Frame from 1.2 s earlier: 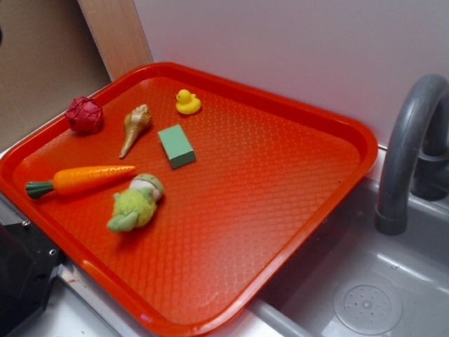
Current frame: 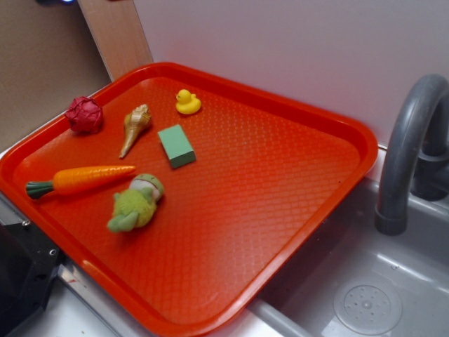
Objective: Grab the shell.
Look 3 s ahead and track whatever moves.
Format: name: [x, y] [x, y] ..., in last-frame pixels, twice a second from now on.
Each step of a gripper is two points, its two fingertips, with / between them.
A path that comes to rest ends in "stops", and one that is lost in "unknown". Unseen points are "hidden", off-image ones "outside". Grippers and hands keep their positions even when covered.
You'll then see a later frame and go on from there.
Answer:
tan spiral seashell: [135, 126] [135, 126] [135, 126] [135, 126] [135, 126] [127, 95] [113, 40]
robot's right gripper: outside [107, 19]/[157, 17] [124, 78]/[168, 80] [129, 102]/[171, 108] [122, 110]/[164, 115] [124, 113]/[155, 119] [121, 23]/[152, 31]

